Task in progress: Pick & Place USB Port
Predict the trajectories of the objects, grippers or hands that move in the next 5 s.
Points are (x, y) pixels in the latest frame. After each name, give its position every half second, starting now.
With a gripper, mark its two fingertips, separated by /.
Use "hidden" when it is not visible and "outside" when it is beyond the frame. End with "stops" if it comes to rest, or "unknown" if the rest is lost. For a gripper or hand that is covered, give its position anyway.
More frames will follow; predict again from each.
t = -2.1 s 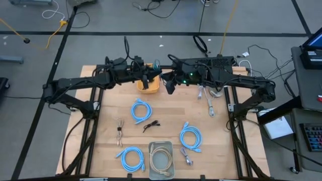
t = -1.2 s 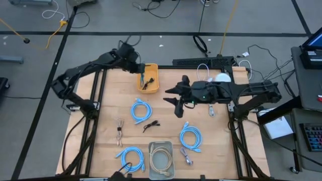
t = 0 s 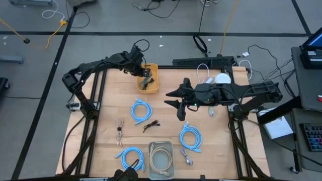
blue coiled cable: (141, 111) (141, 111) (141, 111) (141, 111) (141, 111) (141, 111) (141, 111) (141, 112) (140, 114) (143, 123) (140, 148)
robot's left gripper: (142, 75)/(145, 76) (156, 73)/(157, 74) (133, 111)/(134, 113) (127, 117)/(127, 119) (136, 116)/(134, 123) (136, 112)/(136, 117) (136, 115)/(135, 120) (136, 118)/(135, 123) (137, 120)/(137, 122) (145, 128)/(145, 129) (140, 157)/(140, 158)
robot's right gripper: (165, 101)/(166, 95) (170, 98)/(172, 93) (172, 96)/(174, 90) (171, 110)/(172, 107) (166, 109)/(167, 106) (167, 108)/(168, 105) (167, 108)/(168, 105) (167, 109)/(168, 106) (167, 109)/(168, 106) (169, 109)/(170, 106) (182, 97)/(184, 93)

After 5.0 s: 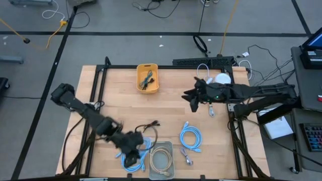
blue coiled cable: (140, 148) (146, 154) (149, 154) (151, 156) (156, 153) (158, 154) (160, 156) stops
robot's left gripper: (140, 157)/(140, 158) (146, 167)/(147, 168) (142, 163)/(142, 165) (146, 166)/(146, 168) (151, 162)/(151, 163) (151, 165)/(151, 167) (155, 168)/(155, 169) (158, 167)/(158, 169) (158, 167)/(157, 170) (159, 165)/(157, 171) (167, 166)/(167, 167)
robot's right gripper: (182, 97)/(184, 93) (181, 108)/(183, 104) (181, 111)/(183, 107) (180, 111)/(182, 108) (180, 120)/(181, 116) stops

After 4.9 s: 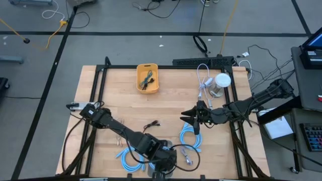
robot's left gripper: (167, 164)/(167, 169) (171, 160)/(171, 160) (167, 163)/(167, 163) (169, 164)/(169, 164) (168, 166)/(168, 166) (168, 166)/(168, 166) (163, 171)/(163, 171) (162, 172)/(162, 172) (166, 166)/(166, 166) (159, 142)/(160, 143) (147, 120)/(149, 127)
robot's right gripper: (180, 118)/(181, 114) (180, 118)/(181, 114) (181, 120)/(182, 116) (181, 120)/(182, 116) (181, 120)/(181, 116) (180, 120)/(181, 116) (181, 120)/(181, 116) (181, 121)/(181, 117) (181, 122)/(182, 118) (183, 124)/(184, 120) (185, 119)/(186, 114)

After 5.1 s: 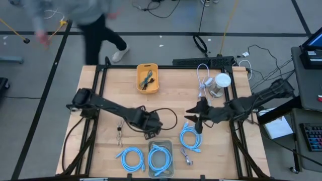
black bundled USB cable: hidden (151, 125) (151, 127) (151, 130) (152, 128) (153, 108) (154, 88) (152, 80) (147, 81) stops
robot's left gripper: (147, 119)/(149, 126) (149, 118)/(151, 124) (149, 120)/(151, 125) (149, 121)/(151, 128) (149, 126)/(151, 134) (150, 128)/(151, 132) (159, 107)/(159, 107) (152, 78)/(153, 78) (145, 77)/(146, 78) (142, 80)/(148, 81) (151, 72)/(155, 75)
robot's right gripper: (185, 117)/(186, 113) (195, 99)/(196, 95) (196, 95)/(197, 91) (194, 96)/(195, 91) (193, 95)/(195, 91) (193, 95)/(194, 91) (192, 96)/(193, 92) (186, 102)/(187, 97) (186, 101)/(187, 97) (186, 101)/(187, 97) (195, 119)/(196, 114)

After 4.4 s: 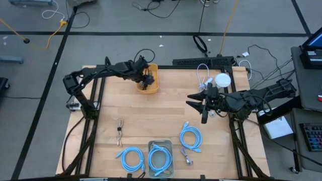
blue coiled cable: (191, 137) (189, 139) (187, 141) (186, 143) (186, 135) (178, 121) (173, 115) (169, 113) (159, 129) (150, 145) (160, 156)
robot's left gripper: (142, 79)/(147, 81) (149, 72)/(155, 75) (149, 101)/(152, 106) (151, 112)/(153, 119) (150, 112)/(153, 119) (149, 115)/(152, 121) (162, 117)/(162, 121) (163, 111)/(163, 114) (159, 120)/(159, 120) (143, 144)/(143, 144) (162, 159)/(162, 159)
robot's right gripper: (186, 101)/(187, 97) (195, 114)/(196, 109) (201, 136)/(203, 133) (190, 143)/(193, 141) (193, 133)/(193, 133) (183, 117)/(183, 117) (182, 110)/(182, 110) (176, 110)/(176, 109) (171, 114)/(173, 111) (184, 105)/(186, 101) (183, 122)/(185, 117)

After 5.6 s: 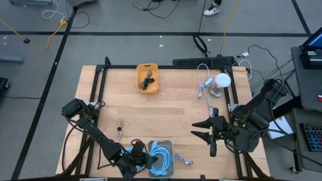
robot's left gripper: (158, 159)/(158, 159) (159, 158)/(161, 159) (158, 153)/(164, 155) (153, 155)/(158, 158) (151, 149)/(158, 153) (147, 149)/(153, 153) (143, 147)/(151, 152) (151, 118)/(153, 123) (139, 115)/(141, 120) (138, 115)/(140, 121) (136, 117)/(138, 122)
robot's right gripper: (191, 131)/(192, 125) (191, 131)/(192, 125) (191, 131)/(192, 125) (191, 131)/(192, 125) (191, 131)/(192, 125) (191, 133)/(192, 127) (192, 133)/(192, 127) (194, 139)/(195, 134) (189, 155)/(191, 151) (185, 167)/(186, 162) (183, 163)/(184, 158)

